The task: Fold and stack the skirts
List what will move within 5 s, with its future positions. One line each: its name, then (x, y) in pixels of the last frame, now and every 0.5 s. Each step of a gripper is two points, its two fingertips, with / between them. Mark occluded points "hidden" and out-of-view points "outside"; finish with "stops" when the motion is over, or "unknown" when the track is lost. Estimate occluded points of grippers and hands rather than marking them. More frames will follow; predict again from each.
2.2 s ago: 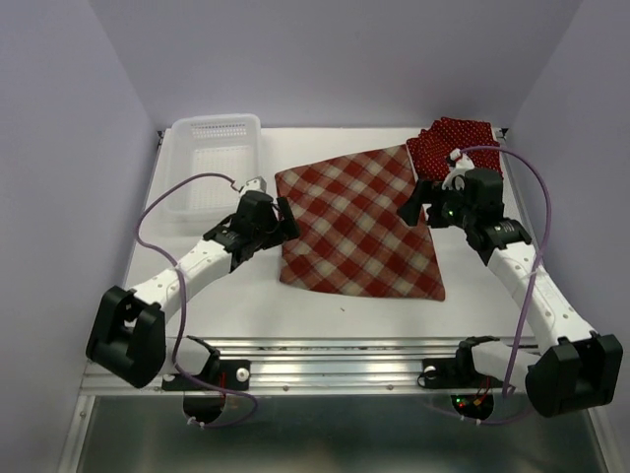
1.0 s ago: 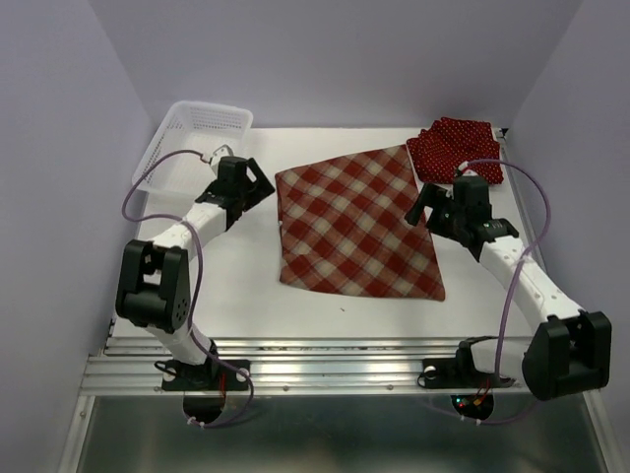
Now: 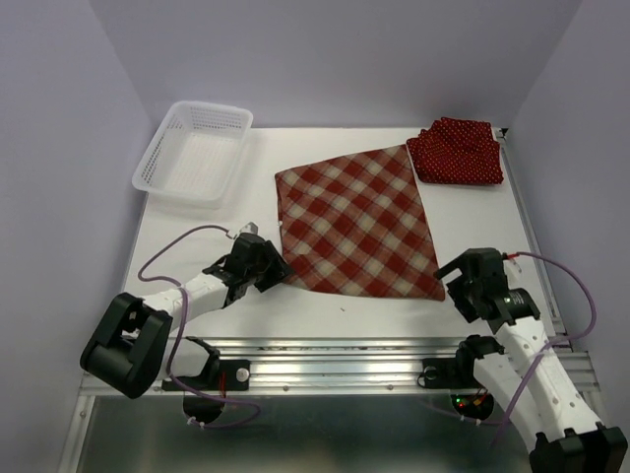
red plaid skirt: (357, 228) (357, 228) (353, 226) (360, 235) (367, 238) (368, 233) (366, 232) stops
robot's left gripper: (280, 279)/(293, 271) (286, 280)/(286, 280) (283, 283)/(283, 283) (283, 276)/(283, 276) (283, 256)/(283, 256) (281, 219)/(281, 219) (284, 210)/(284, 210) (288, 211)/(288, 210) (272, 206)/(297, 192) (276, 201)/(303, 190) (301, 220)/(327, 212)
robot's right gripper: (436, 274)/(456, 303) (432, 284)/(448, 309) (439, 289)/(439, 289) (466, 265)/(466, 265) (467, 243)/(467, 243) (466, 209)/(466, 209) (451, 200)/(451, 200) (440, 197)/(440, 197) (420, 170)/(443, 190) (407, 183)/(433, 199) (391, 188)/(417, 201)

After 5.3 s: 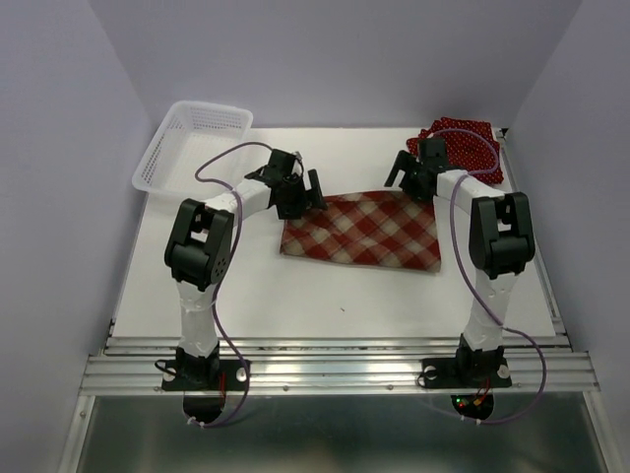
red plaid skirt: (362, 230) (358, 225) (358, 225) (358, 225) (365, 225) (365, 225) (347, 225) (333, 225) stops
robot's left gripper: (300, 215)/(325, 207) (289, 209)/(314, 199) (270, 214)/(297, 206) (272, 224)/(299, 218) (287, 223)/(304, 219) (297, 220)/(297, 220) (273, 218)/(273, 218) (274, 207)/(275, 206) (294, 198)/(295, 197) stops
robot's right gripper: (387, 184)/(412, 196) (386, 182)/(412, 192) (393, 184)/(422, 192) (400, 191)/(429, 199) (401, 198)/(431, 206) (403, 198)/(433, 207) (377, 214)/(407, 217) (338, 229)/(340, 229) (313, 236)/(314, 236) (312, 234)/(313, 234) (369, 217)/(370, 217)

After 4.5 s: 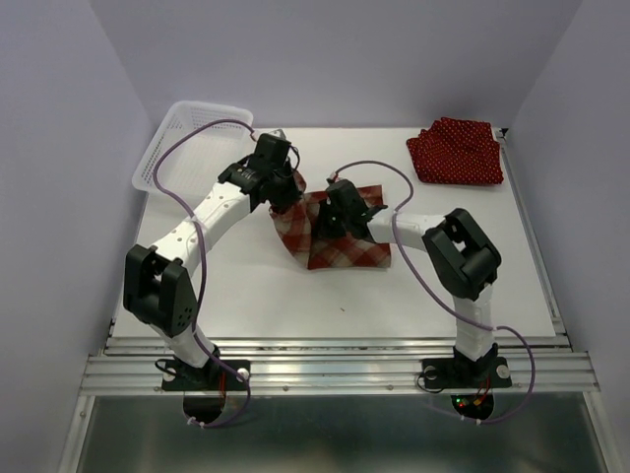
red plaid skirt: (331, 224) (331, 225) (332, 225) (340, 226) (348, 228) stops
robot's left gripper: (298, 197)/(300, 197) (295, 198)/(297, 198) (296, 198)/(298, 198) (338, 196)/(340, 195) (356, 203)/(358, 202) (364, 208)/(367, 207) (366, 208)/(396, 206) (338, 173)/(368, 170) (333, 197)/(360, 197) stops
robot's right gripper: (313, 233)/(314, 233) (373, 219)/(374, 220) (381, 232)/(382, 232) (375, 231)/(376, 231) (373, 232)/(373, 232) (371, 235)/(374, 236) (395, 208)/(427, 219) (365, 212)/(394, 214) (360, 220)/(377, 222) (376, 247)/(377, 247) (380, 252)/(385, 253)

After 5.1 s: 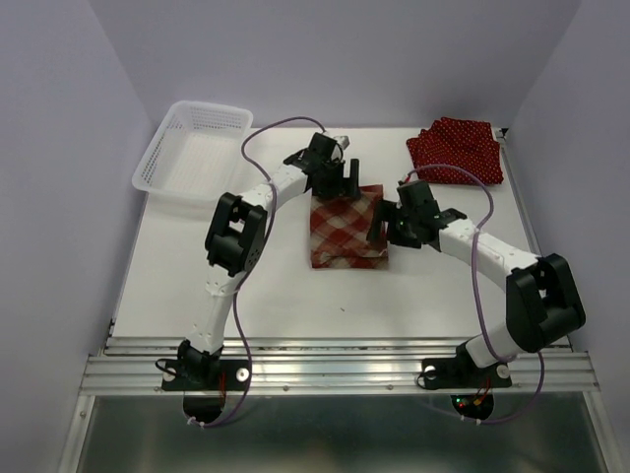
red plaid skirt: (348, 228) (348, 228) (348, 228) (349, 228) (352, 230) (352, 230) (351, 229) (350, 220) (351, 205) (353, 200) (349, 197)
robot's left gripper: (334, 195)/(359, 196) (308, 178)/(337, 176) (322, 235)/(349, 238) (327, 248)/(352, 253) (330, 243)/(356, 247) (288, 234)/(318, 230) (269, 240)/(299, 233) (265, 240)/(295, 231) (267, 246)/(297, 238) (315, 209)/(345, 213) (363, 195)/(385, 215)
robot's right gripper: (367, 238)/(394, 243) (354, 188)/(383, 193) (347, 193)/(374, 200) (347, 195)/(373, 203) (349, 193)/(375, 198) (358, 244)/(386, 248) (349, 275)/(378, 280) (365, 246)/(392, 257) (380, 199)/(404, 209) (399, 183)/(425, 195) (433, 196)/(457, 216)

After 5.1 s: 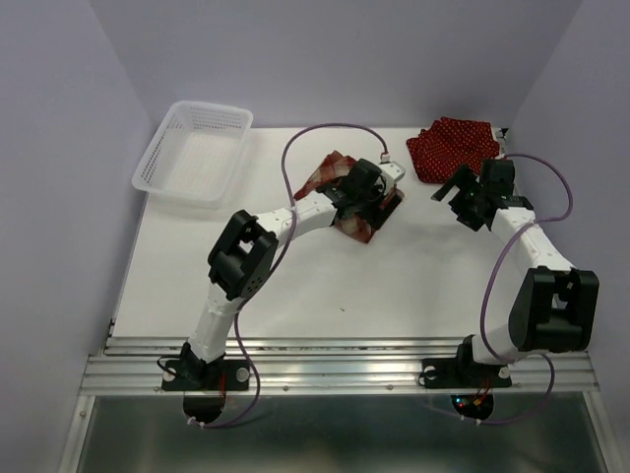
red plaid skirt: (348, 196) (348, 196) (348, 196) (348, 195) (352, 196) (355, 196) (357, 195) (383, 180) (409, 164) (424, 152) (424, 138)
robot's left gripper: (363, 200)/(384, 219) (363, 219)/(383, 239) (366, 228)/(366, 228) (367, 224)/(367, 224) (370, 222)/(371, 223) (374, 221)/(375, 222) (375, 222)/(376, 222) (366, 200)/(392, 215) (312, 177)/(343, 185) (305, 178)/(336, 184) (304, 179)/(334, 185)
robot's right gripper: (433, 197)/(456, 217) (430, 199)/(454, 218) (422, 204)/(444, 223) (394, 200)/(410, 222) (382, 195)/(395, 218) (372, 194)/(383, 216) (380, 204)/(381, 207) (392, 177)/(395, 177) (415, 149)/(418, 148) (436, 138)/(439, 137) (433, 125)/(437, 124)

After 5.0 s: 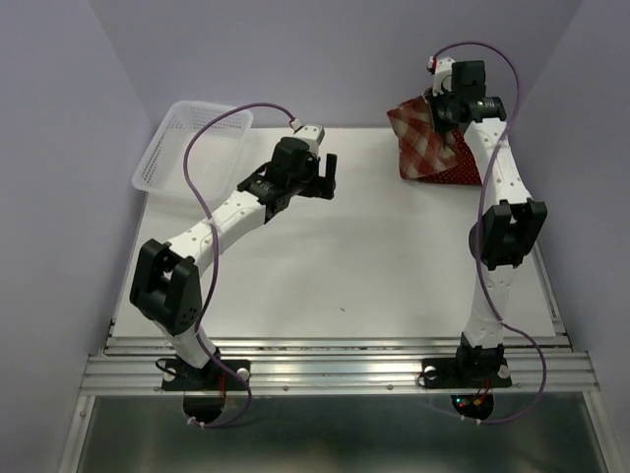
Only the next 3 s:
red plaid skirt: (423, 139) (429, 125) (443, 139) (448, 141) (451, 138) stops
robot's left gripper: (304, 179)/(334, 185) (300, 177)/(330, 183) (301, 184)/(330, 189) (302, 191)/(330, 196) (303, 193)/(330, 198) (304, 192)/(331, 197) (282, 181)/(313, 181)
robot's right gripper: (433, 123)/(437, 122) (438, 113)/(442, 111) (459, 124)/(462, 123) (469, 128)/(472, 128) (465, 122)/(495, 116) (468, 115)/(501, 115) (456, 153)/(483, 168)

